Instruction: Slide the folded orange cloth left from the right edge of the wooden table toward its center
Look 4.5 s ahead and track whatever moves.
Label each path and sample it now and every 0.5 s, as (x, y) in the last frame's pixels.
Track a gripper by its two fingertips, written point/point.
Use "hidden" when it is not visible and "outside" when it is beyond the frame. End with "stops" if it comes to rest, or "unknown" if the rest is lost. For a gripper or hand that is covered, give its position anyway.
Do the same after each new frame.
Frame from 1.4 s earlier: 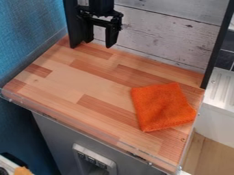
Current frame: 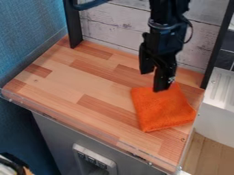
folded orange cloth: (161, 107) (161, 107) (161, 107) (161, 107) (161, 106) (158, 106) (144, 110) (130, 114) (128, 114) (127, 113)
robot gripper: (146, 73)/(159, 91) (153, 85)/(163, 98) (159, 97)/(167, 104) (166, 109)/(171, 111) (165, 113)/(170, 113) (162, 114)/(166, 115) (147, 115)/(153, 118) (131, 109)/(143, 115) (129, 90)/(149, 96) (127, 74)/(154, 80)

